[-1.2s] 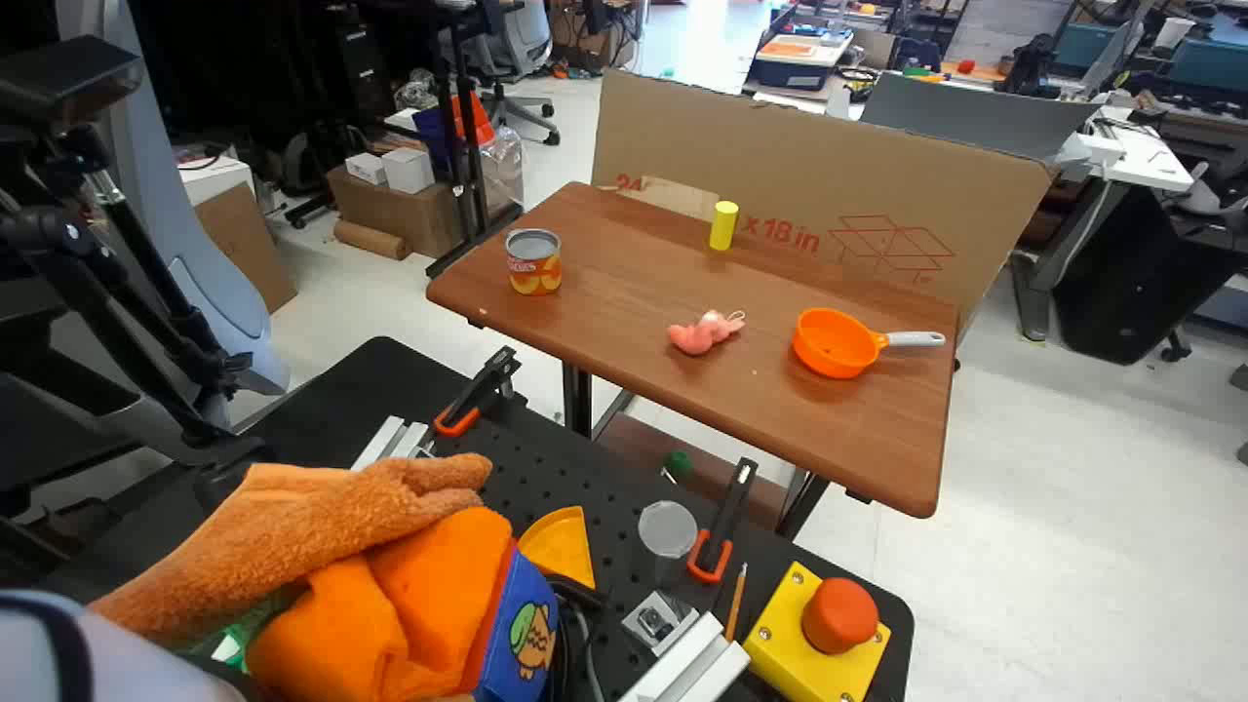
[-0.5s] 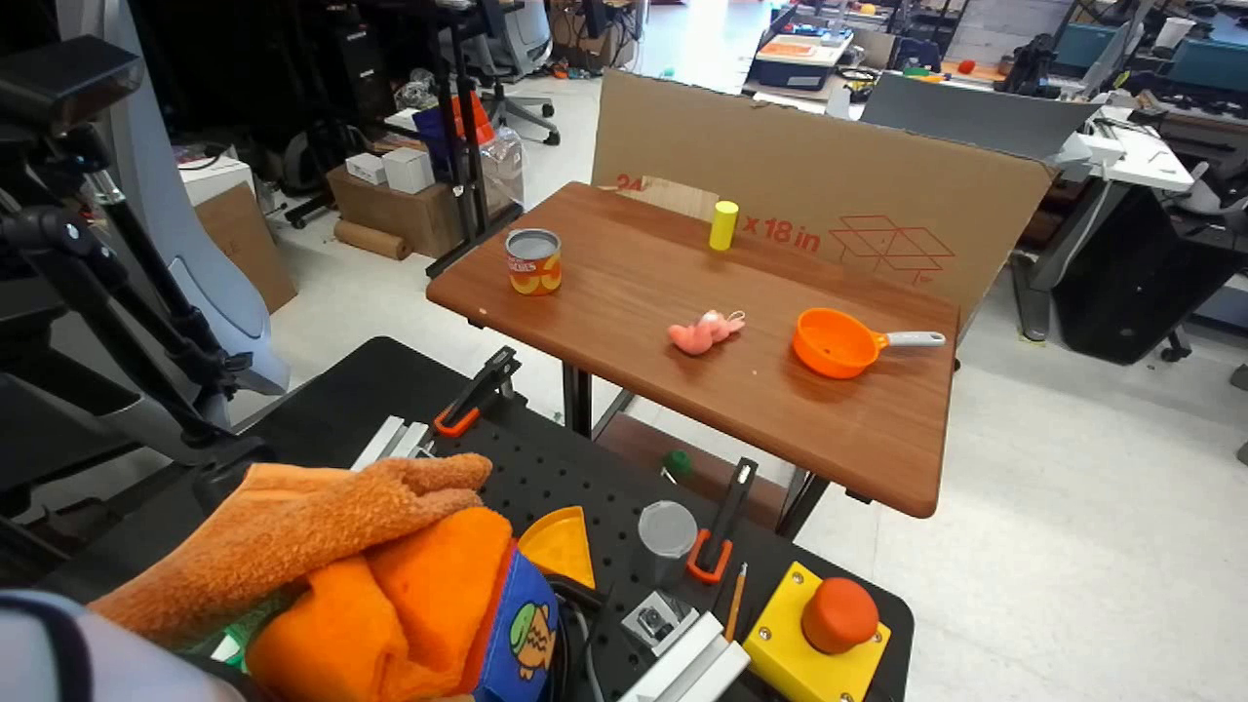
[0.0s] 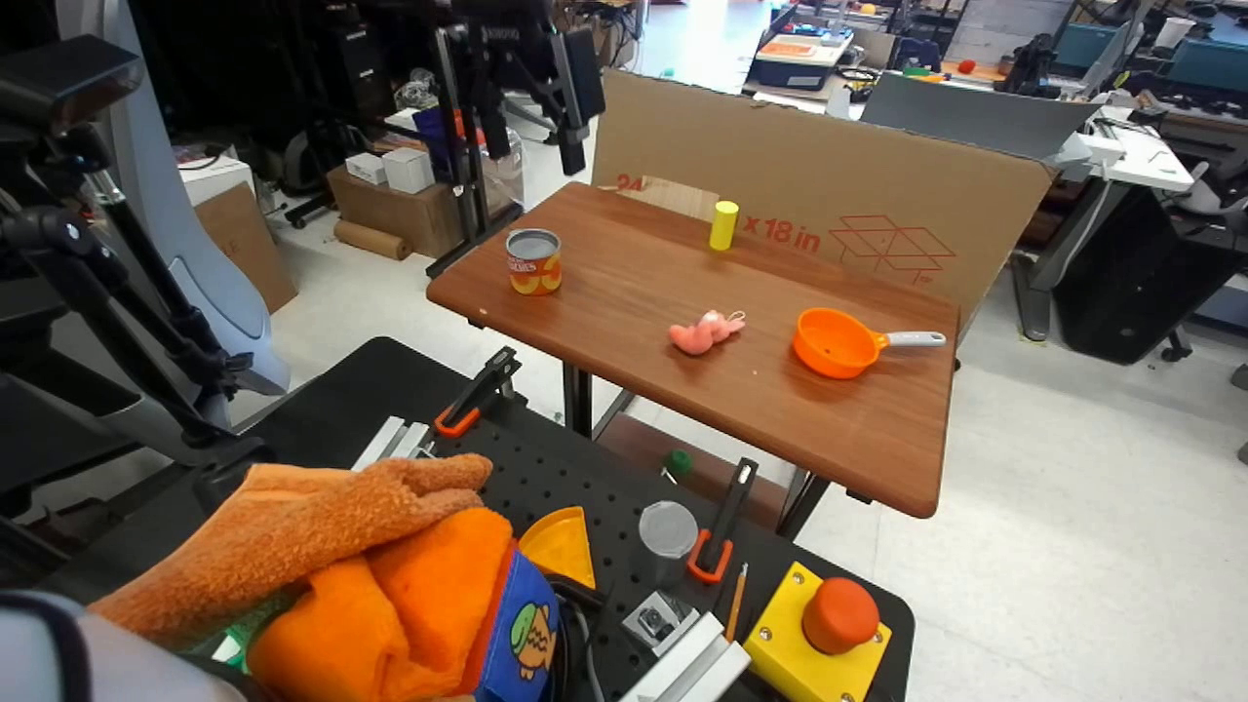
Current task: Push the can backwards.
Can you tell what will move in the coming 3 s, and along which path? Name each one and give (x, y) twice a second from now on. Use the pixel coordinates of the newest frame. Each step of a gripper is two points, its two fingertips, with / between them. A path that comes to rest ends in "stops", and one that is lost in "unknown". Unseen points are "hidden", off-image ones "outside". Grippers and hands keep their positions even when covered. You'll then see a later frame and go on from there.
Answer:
tin can with orange label: (534, 261) (534, 261) (534, 261) (534, 261) (548, 253) (570, 240) (575, 238)
gripper: (574, 167)/(505, 155) (549, 295)/(492, 285) (520, 328)/(464, 327) (551, 315)/(492, 322) (567, 274)/(511, 285) (616, 196)/(566, 203) (617, 186)/(569, 190)

